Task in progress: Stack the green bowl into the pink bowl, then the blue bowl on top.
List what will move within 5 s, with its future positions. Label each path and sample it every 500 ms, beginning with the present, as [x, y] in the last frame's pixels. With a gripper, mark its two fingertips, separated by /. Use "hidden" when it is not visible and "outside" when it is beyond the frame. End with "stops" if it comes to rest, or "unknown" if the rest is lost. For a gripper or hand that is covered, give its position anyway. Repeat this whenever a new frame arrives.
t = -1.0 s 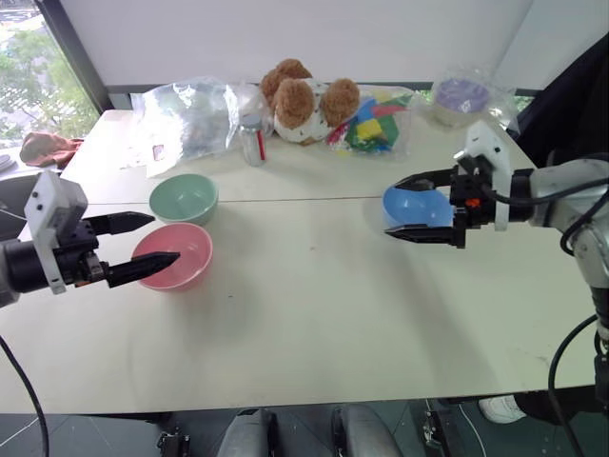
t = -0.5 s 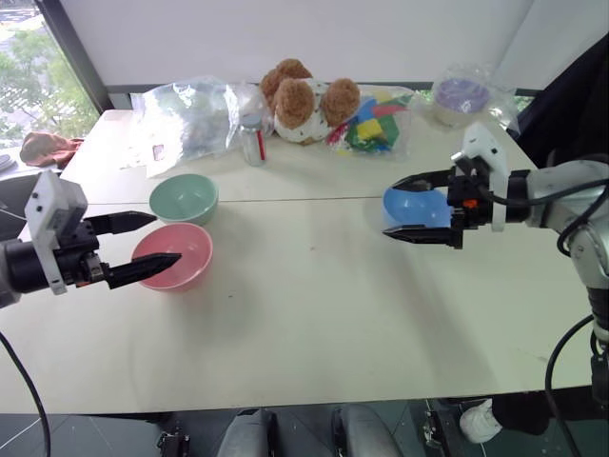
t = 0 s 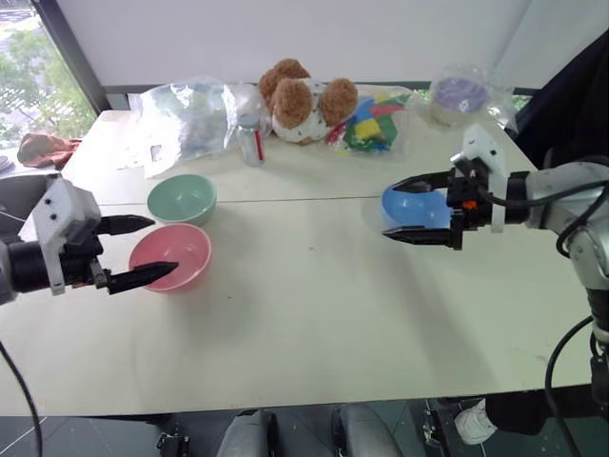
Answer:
pink bowl: [172, 257] [172, 257] [217, 257] [272, 256] [305, 256] stops
green bowl: [184, 200] [184, 200] [184, 200] [184, 200] [184, 200] [184, 200] [179, 200] [216, 209] [315, 225] [305, 249] [304, 254]
left gripper: [156, 222]/[180, 264] [165, 268]/[179, 310] [218, 273]/[221, 308] [273, 276]/[266, 306] [294, 252]/[280, 296] [197, 193]/[207, 233] [190, 212]/[198, 229] [217, 224]/[227, 239] [294, 238]/[301, 262] [308, 248]/[285, 286] [275, 186]/[269, 232]
right gripper: [391, 189]/[382, 233] [382, 199]/[375, 244] [385, 202]/[377, 247] [393, 204]/[383, 248] [396, 204]/[385, 248] [389, 198]/[379, 243] [391, 196]/[380, 241] [397, 198]/[384, 242] [405, 201]/[390, 245] [409, 203]/[392, 247] [402, 204]/[381, 236]

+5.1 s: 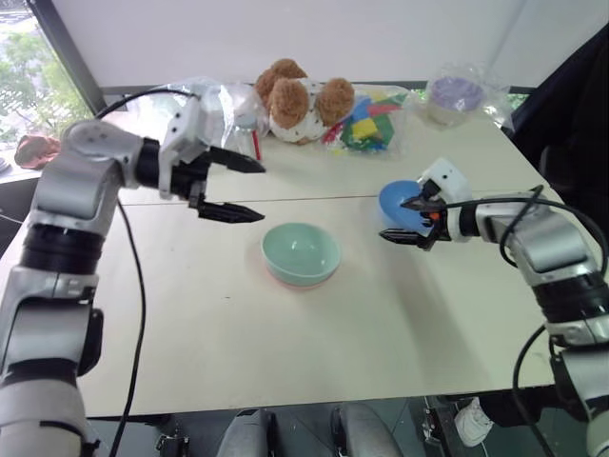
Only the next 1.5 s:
blue bowl: [417, 208] [402, 198] [352, 201] [310, 229]
left gripper: [266, 170]/[265, 217] [212, 188]/[223, 228] [198, 209]/[213, 246] [201, 220]/[216, 257]
right gripper: [400, 205]/[378, 233] [389, 210]/[377, 226] [354, 218]/[342, 233] [321, 246]/[309, 264]

